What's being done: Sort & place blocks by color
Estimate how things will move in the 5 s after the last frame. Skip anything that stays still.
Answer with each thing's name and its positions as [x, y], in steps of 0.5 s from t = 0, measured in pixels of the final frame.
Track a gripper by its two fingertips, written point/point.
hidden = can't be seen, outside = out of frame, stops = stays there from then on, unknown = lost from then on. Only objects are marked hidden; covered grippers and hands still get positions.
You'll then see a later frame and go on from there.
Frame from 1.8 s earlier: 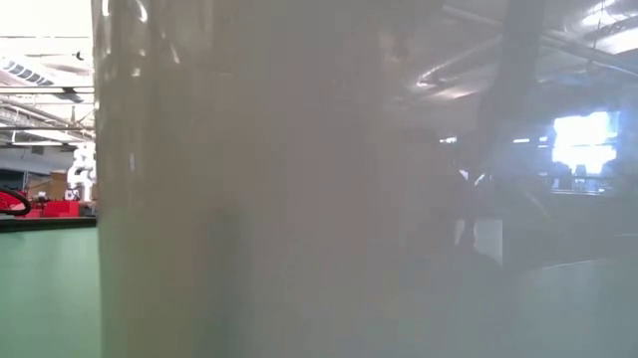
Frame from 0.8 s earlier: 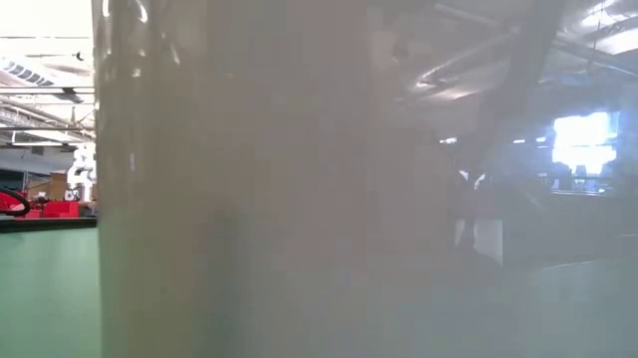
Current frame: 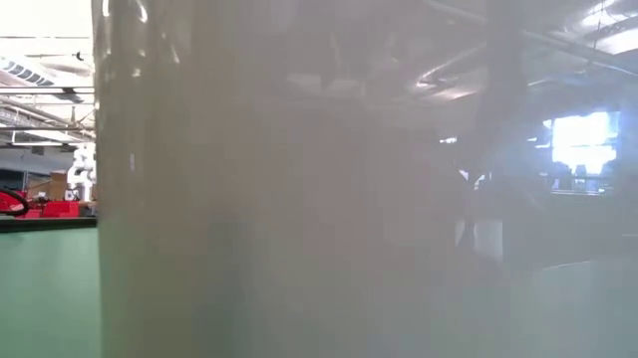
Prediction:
black robot gripper: outside outside outside outside outside [87, 80]/[96, 78] [104, 93]/[116, 89] stops

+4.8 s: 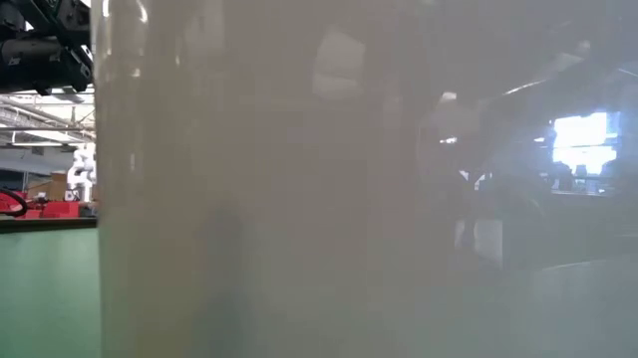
black robot gripper: [106, 97]/[118, 93] [109, 94]/[121, 90] [112, 98]/[124, 94] [103, 109]/[115, 107] [94, 120]/[106, 120] stops

